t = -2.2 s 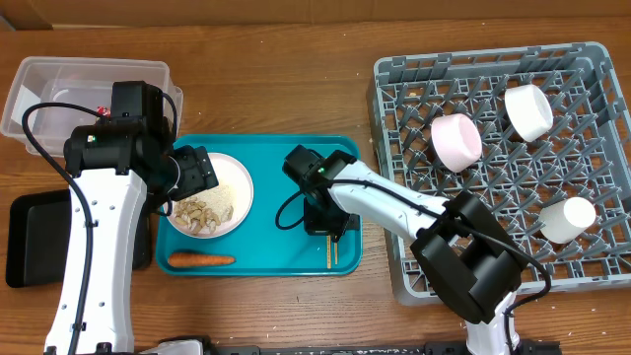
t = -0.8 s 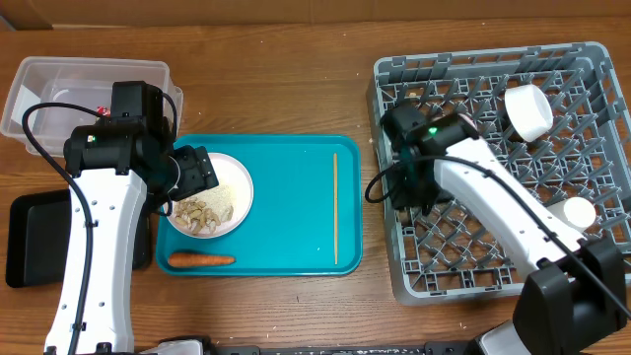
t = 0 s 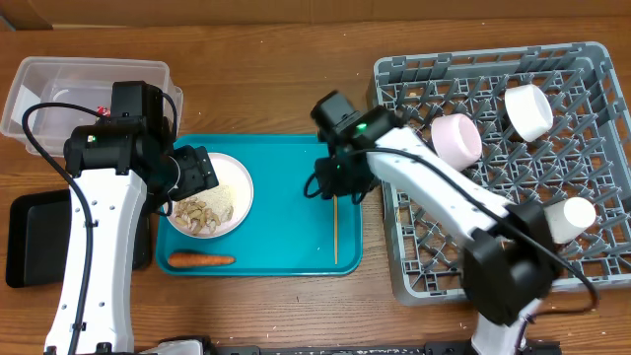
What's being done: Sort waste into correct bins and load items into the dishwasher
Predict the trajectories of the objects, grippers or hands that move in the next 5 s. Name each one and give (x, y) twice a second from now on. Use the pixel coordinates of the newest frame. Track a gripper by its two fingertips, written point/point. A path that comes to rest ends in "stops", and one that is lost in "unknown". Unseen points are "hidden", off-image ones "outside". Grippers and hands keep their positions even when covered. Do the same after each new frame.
wooden chopstick: (335, 208) (335, 208) (340, 211) hidden (415, 195) (404, 205) stops
robot's left gripper: (169, 198)/(211, 180) (169, 198)/(211, 180) (169, 198)/(211, 180) (169, 198)/(211, 180) (169, 198)/(211, 180) (169, 198)/(211, 180) (176, 193)/(219, 176) (225, 190)/(267, 183) (240, 195)/(276, 191) (248, 200)/(281, 197) (251, 197)/(285, 193)
robot's right gripper: (325, 192)/(346, 188) (330, 208)/(346, 206) (339, 209)/(339, 209) (376, 151)/(376, 151) (416, 179)/(416, 179) (408, 184)/(421, 183) (390, 153)/(434, 151) (392, 168)/(436, 165) (459, 167)/(511, 178) (464, 165)/(517, 175) (464, 164)/(517, 175)

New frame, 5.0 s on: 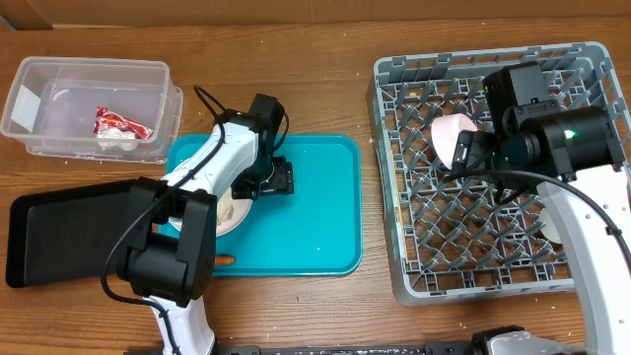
pale pink plate: (209, 195) (208, 195) (207, 200) (201, 207) (197, 194) (162, 198) (127, 205) (106, 208) (93, 199) (81, 188) (121, 173)
rice and peanut shells: (204, 208) (204, 208) (205, 212) (199, 219) (195, 210) (164, 211) (131, 219) (113, 230) (108, 233) stops
robot's left gripper: (251, 197)/(285, 193) (247, 207)/(269, 205) (250, 204)/(250, 204) (244, 209)/(244, 209) (240, 192)/(240, 192) (209, 187)/(209, 187) (173, 185)/(173, 185) (137, 182)/(138, 182) (95, 177)/(95, 177) (72, 171)/(72, 171) (73, 170)/(73, 170)

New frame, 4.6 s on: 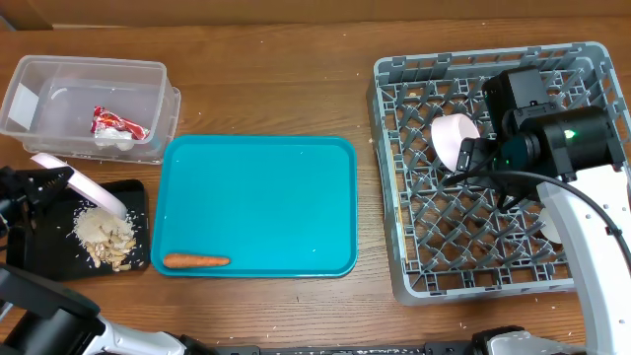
pale pink plate: (79, 185) (132, 170) (194, 163) (282, 190) (288, 200) (288, 200) (288, 200) (288, 200) (344, 133) (420, 69) (550, 36)
robot's left gripper: (71, 169)/(71, 169) (80, 169)/(80, 169) (220, 146)/(220, 146) (318, 188)/(318, 188) (308, 197)/(331, 199) (179, 173)/(232, 154) (101, 205)/(151, 168) stops
robot's right gripper: (468, 173)/(519, 183) (468, 173)/(519, 183) (467, 172)/(518, 182) (467, 172)/(518, 182) (465, 171)/(521, 182) (395, 131)/(443, 133) (317, 181)/(355, 174) (316, 208)/(335, 206) (341, 201)/(341, 201) (495, 82)/(495, 82) (597, 96)/(597, 96)

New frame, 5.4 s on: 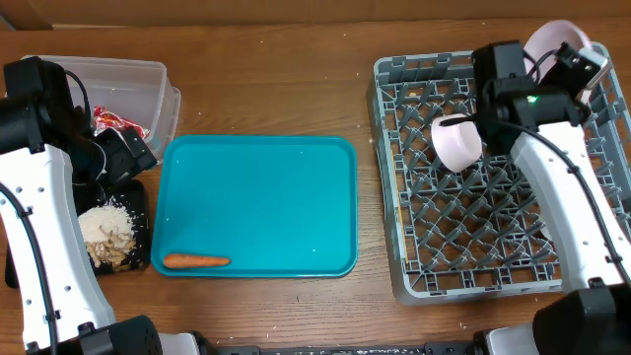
pale pink plate: (558, 61) (532, 95) (509, 91) (504, 91) stops
orange carrot: (196, 260) (196, 260) (196, 260) (196, 260) (196, 260) (196, 260) (196, 260) (197, 260) (197, 255) (197, 248) (154, 213)
robot's left gripper: (100, 202)/(151, 166) (100, 202)/(151, 166) (100, 202)/(151, 166) (100, 201)/(150, 166) (104, 209)/(155, 173) (154, 249)/(187, 205) (170, 274)/(197, 232) (174, 269)/(195, 234) (180, 257)/(190, 240) (179, 242)/(185, 233) (128, 208)/(135, 198)
robot's right gripper: (582, 116)/(582, 116) (554, 141)/(554, 141) (482, 139)/(525, 158) (437, 130)/(492, 143) (365, 171)/(413, 165) (399, 174)/(452, 176) (438, 162)/(491, 179) stops

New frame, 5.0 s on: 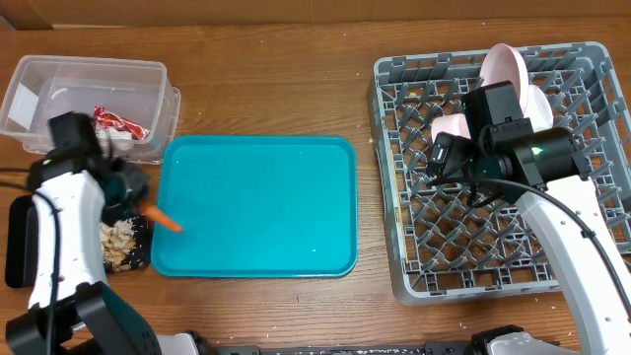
orange carrot: (154, 213) (129, 234) (107, 255) (104, 267) hidden hidden hidden (104, 267) stops
robot's left gripper: (128, 208)/(135, 198) (75, 243)/(81, 232) (85, 254)/(92, 239) (82, 253)/(100, 217) (165, 189)/(210, 169) (186, 235)/(237, 224) (168, 234)/(224, 230) (167, 260)/(224, 256) (169, 268)/(225, 264) stops
robot's right gripper: (438, 162)/(491, 179) (438, 162)/(491, 179) (438, 163)/(491, 180) (438, 163)/(491, 180) (398, 151)/(446, 149) (403, 200)/(452, 203) (438, 203)/(491, 202) (451, 216)/(505, 215) (453, 226)/(507, 226) (473, 216)/(526, 218) (462, 193)/(514, 190)

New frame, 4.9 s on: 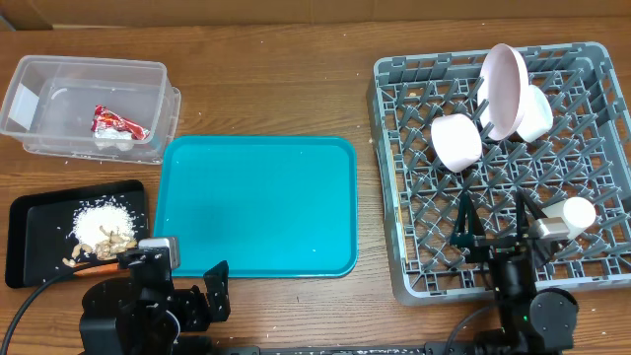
robot's left gripper: (169, 268)/(225, 264) (169, 268)/(225, 264) (169, 268)/(225, 264) (169, 268)/(225, 264) (164, 252)/(221, 248) (174, 215)/(226, 214) (177, 207)/(229, 209) stops
robot's right gripper: (465, 195)/(517, 192) (450, 201)/(501, 197) stops

